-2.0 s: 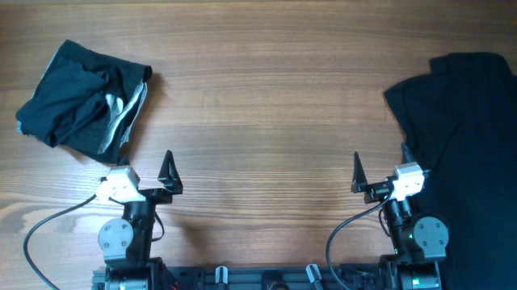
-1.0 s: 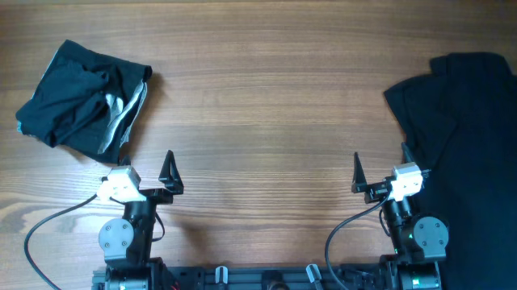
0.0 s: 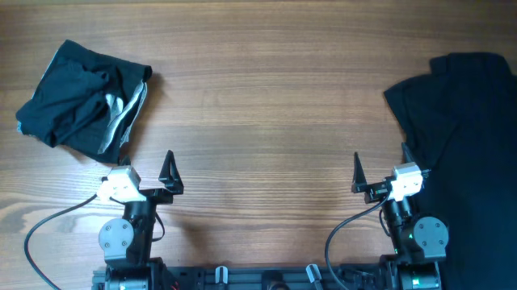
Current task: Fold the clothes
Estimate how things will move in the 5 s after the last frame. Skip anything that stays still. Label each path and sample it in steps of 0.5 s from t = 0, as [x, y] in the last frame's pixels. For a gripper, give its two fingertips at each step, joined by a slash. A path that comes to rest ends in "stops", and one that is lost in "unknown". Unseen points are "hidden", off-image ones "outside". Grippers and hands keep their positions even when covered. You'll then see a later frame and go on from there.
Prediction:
black T-shirt with white logo: [467, 157] [467, 157] [467, 157] [467, 157] [467, 157] [467, 157] [467, 157] [467, 157] [467, 157] [456, 154] [446, 151]
robot's left gripper: [128, 156]/[168, 152] [128, 156]/[168, 152] [128, 155]/[169, 152] [125, 146]/[167, 143] [138, 121]/[176, 111] [143, 119]/[180, 111] [142, 116]/[180, 107] stops
robot's right gripper: [356, 154]/[402, 143] [356, 154]/[402, 143] [357, 154]/[401, 144] [365, 130]/[409, 126] [359, 111]/[400, 112] [441, 134]/[468, 160] [431, 130]/[454, 159] [425, 130]/[449, 154] [427, 143]/[443, 158] [420, 129]/[421, 129] [350, 118]/[350, 118]

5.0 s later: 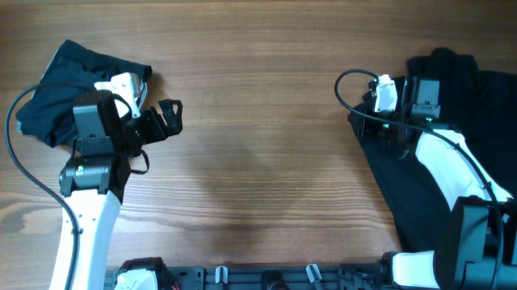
black T-shirt with white logo: [446, 151] [389, 140] [344, 130] [341, 130] [339, 129] [339, 129] [339, 129] [309, 131] [258, 135] [257, 140] [257, 143]
folded dark clothes with grey lining: [85, 99] [85, 99] [85, 99] [85, 99] [85, 99] [59, 110] [48, 114] stops
plain dark garment: [464, 160] [457, 158] [452, 157] [452, 157] [452, 157] [452, 157] [452, 157] [452, 157] [452, 157] [452, 157] [457, 159]
robot's left gripper: [142, 113]/[179, 105] [141, 111]/[179, 103] [143, 111]/[180, 103] [214, 101]/[247, 105] [134, 97]/[162, 87] [69, 122]/[91, 103] [80, 102]/[108, 81] [238, 114]/[268, 118] [173, 131]/[174, 130] [169, 69]/[207, 65] [199, 91]/[234, 91]
robot's right gripper: [350, 118]/[350, 118] [343, 26]/[343, 26] [253, 107]/[266, 99] [352, 99]/[388, 107] [355, 105]/[389, 113] [353, 109]/[386, 117] [352, 109]/[385, 117] [352, 109]/[386, 118] [362, 119]/[378, 123] [376, 112]/[377, 112] [379, 114]/[379, 114]

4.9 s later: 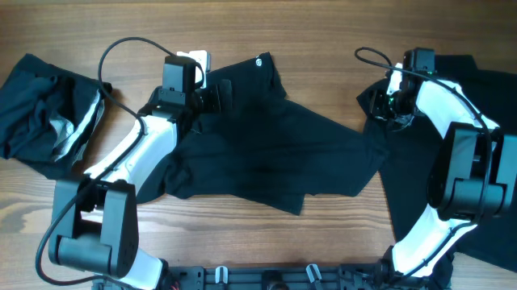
black T-shirt with white logo: [257, 143] [257, 143] [257, 143] [256, 141] [232, 126] [220, 118] [220, 117] [230, 94] [236, 83] stops
plain dark garment: [452, 157] [475, 168] stops
robot's left gripper: [199, 88]/[234, 89] [200, 81]/[234, 83] [200, 61]/[233, 64] [215, 75]/[230, 77] [156, 46]/[156, 46] [133, 59]/[133, 58] [136, 65]/[136, 65] [126, 22]/[128, 21] [122, 89]/[154, 72] [142, 127]/[175, 109] [169, 140]/[191, 126]
robot's right gripper: [374, 116]/[376, 117] [461, 121]/[471, 130] [379, 95]/[394, 101] [368, 96]/[384, 102] [370, 97]/[386, 103] [312, 86]/[329, 85] [312, 78]/[312, 78] outside [341, 91]/[377, 100] [338, 104]/[375, 116] [311, 129]/[341, 141]

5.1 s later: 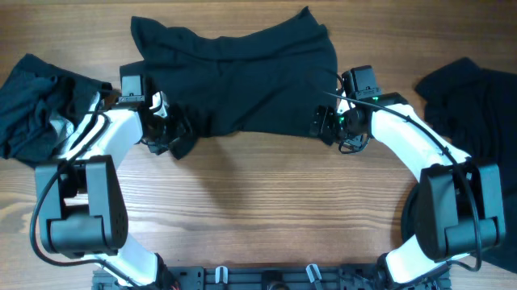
black T-shirt with white logo: [236, 83] [236, 85] [245, 92] [249, 92] [252, 91] [255, 92] [258, 88] [267, 102] [267, 102] [267, 101] [261, 89]
robot's left gripper: [176, 143]/[197, 131] [179, 152]/[181, 151] [158, 144]/[172, 133] [171, 130]/[197, 120] [191, 129]/[194, 128] [186, 131]/[186, 131] [151, 85]/[151, 85] [230, 122]/[245, 120] [199, 150]/[230, 144] [217, 142]/[221, 141] [171, 71]/[172, 71]
robot's right gripper: [309, 129]/[338, 140] [333, 137]/[333, 137] [377, 127]/[379, 129] [377, 129]/[378, 129] [377, 130]/[378, 130] [390, 138]/[390, 138] [421, 98]/[421, 98] [422, 115]/[422, 115] [422, 115]/[422, 115] [422, 115]/[422, 115] [412, 105]/[412, 105]

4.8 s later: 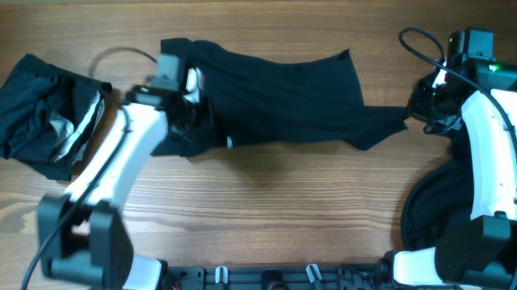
black T-shirt with white logo: [267, 98] [252, 74] [275, 105] [283, 106] [291, 108] [294, 109] [288, 109] [282, 107] [280, 104] stops
robot's left gripper: [208, 120]/[208, 120] [106, 31]/[107, 31] [113, 3]/[113, 3] outside [216, 123]/[216, 123] [203, 170]/[203, 170] [195, 176]/[195, 176] [205, 107]/[208, 106] [200, 123]/[213, 120] [215, 79]/[215, 79] [188, 115]/[209, 114]
robot's right gripper: [419, 114]/[419, 114] [445, 79]/[446, 79] [462, 18]/[462, 18] outside [441, 116]/[442, 117] [436, 156]/[436, 156] [416, 170]/[416, 170] [404, 115]/[404, 115] [401, 113]/[401, 113] [401, 114]/[401, 114] [404, 94]/[406, 94]

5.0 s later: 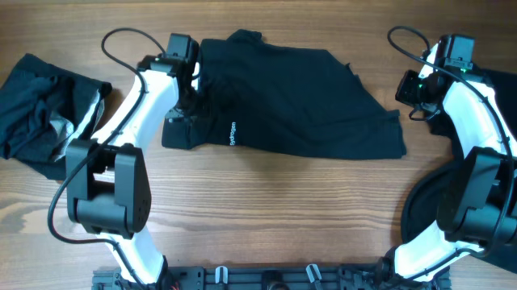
black T-shirt with white logo: [279, 101] [255, 111] [246, 116] [242, 113] [242, 115] [243, 120] [243, 124] [243, 124] [243, 124] [248, 123] [259, 121]
robot's left gripper: [188, 115]/[209, 114] [179, 143]/[181, 142] [156, 162]/[162, 159] [155, 162]/[162, 159] [151, 168]/[162, 163] [135, 159]/[163, 148] [143, 130]/[176, 113] stops
robot's right gripper: [404, 94]/[406, 94] [392, 128]/[395, 129] [361, 149]/[366, 151] [369, 109]/[369, 110] [376, 151]/[377, 151] [388, 117]/[400, 122] [332, 70]/[345, 73] [305, 70]/[316, 78] [311, 73]/[318, 79] [314, 76]/[315, 76] [388, 65]/[388, 66]

